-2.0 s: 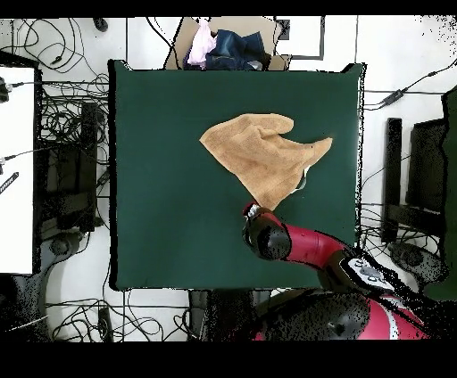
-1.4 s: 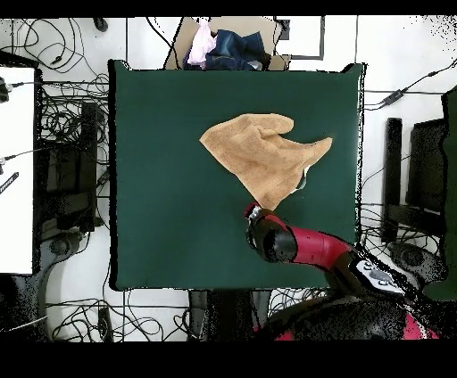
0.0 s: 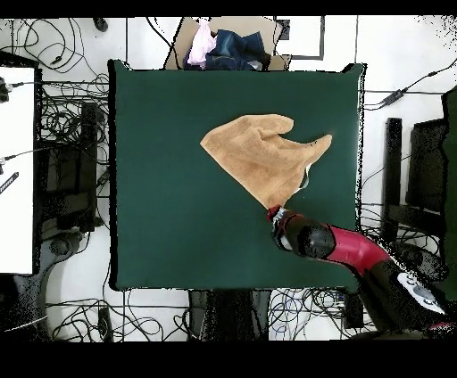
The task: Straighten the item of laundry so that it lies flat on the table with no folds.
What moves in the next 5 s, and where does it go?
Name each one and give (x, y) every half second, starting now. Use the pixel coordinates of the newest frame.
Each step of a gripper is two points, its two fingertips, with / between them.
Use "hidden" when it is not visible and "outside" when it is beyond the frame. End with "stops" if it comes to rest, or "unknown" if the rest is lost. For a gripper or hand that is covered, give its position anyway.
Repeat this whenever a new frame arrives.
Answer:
tan towel: (264, 157) (266, 160) (266, 160) (267, 161) (268, 162) (268, 162) (268, 162) (268, 165) (265, 176) (261, 188) (259, 192)
gripper: (270, 211)/(279, 219) (277, 213)/(285, 221) (277, 212)/(285, 220) (279, 215)/(282, 217) (279, 215)/(282, 217) (279, 215)/(282, 217) (279, 216)/(282, 218) (276, 220)/(279, 222) (259, 240)/(261, 242) (250, 255)/(252, 257) (244, 267)/(244, 267)

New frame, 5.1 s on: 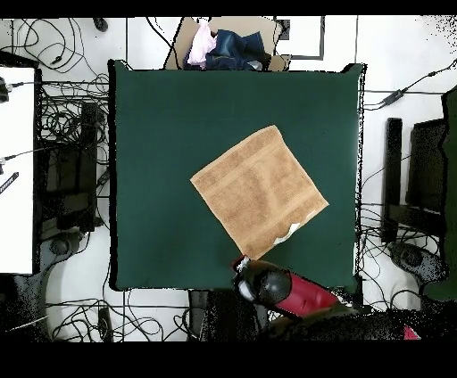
gripper: (242, 270)/(242, 270) (233, 280)/(233, 280) (230, 281)/(230, 281) (235, 273)/(235, 273) (238, 260)/(238, 260) (248, 236)/(248, 236) (262, 202)/(262, 202) (272, 165)/(272, 165) (264, 162)/(275, 170) (264, 162)/(274, 170) (271, 162)/(271, 162)

